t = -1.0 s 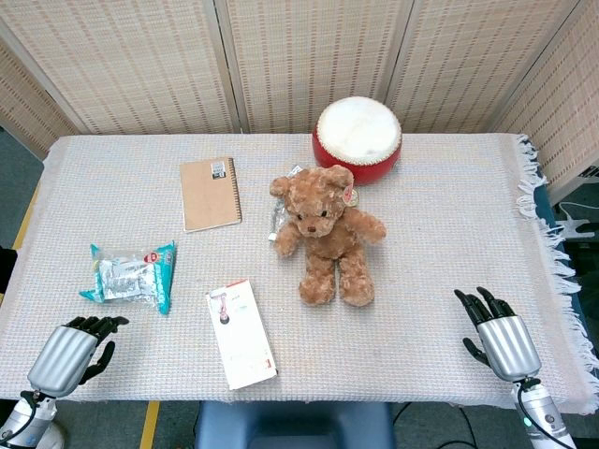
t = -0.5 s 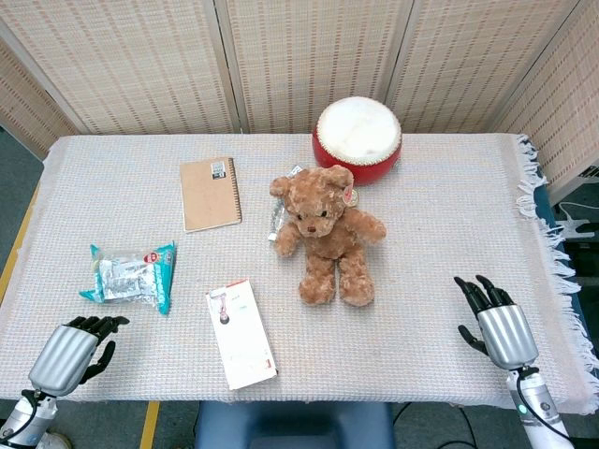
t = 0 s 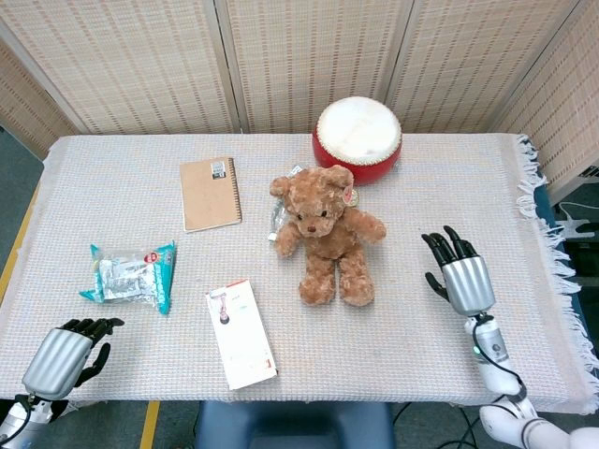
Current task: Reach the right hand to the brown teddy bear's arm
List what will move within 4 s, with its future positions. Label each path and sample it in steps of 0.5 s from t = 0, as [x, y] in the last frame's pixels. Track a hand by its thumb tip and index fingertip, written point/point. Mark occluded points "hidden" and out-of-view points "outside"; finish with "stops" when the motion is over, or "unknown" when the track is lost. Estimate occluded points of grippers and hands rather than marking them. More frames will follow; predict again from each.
left robot hand: [108, 344]/[124, 323] [112, 346]/[128, 325] [113, 347]/[130, 326] [116, 349]/[132, 329] [119, 351]/[135, 331] [119, 352]/[136, 332] [119, 352]/[136, 331] [117, 351]/[134, 331] [114, 350]/[131, 328]
right robot hand: [427, 273]/[423, 235] [391, 251]/[384, 220] [380, 242]/[372, 210] [375, 243]/[368, 213] [376, 241]/[369, 212] [379, 239]/[373, 210] [381, 239]/[375, 210] [384, 244]/[377, 214] [402, 256]/[396, 216]

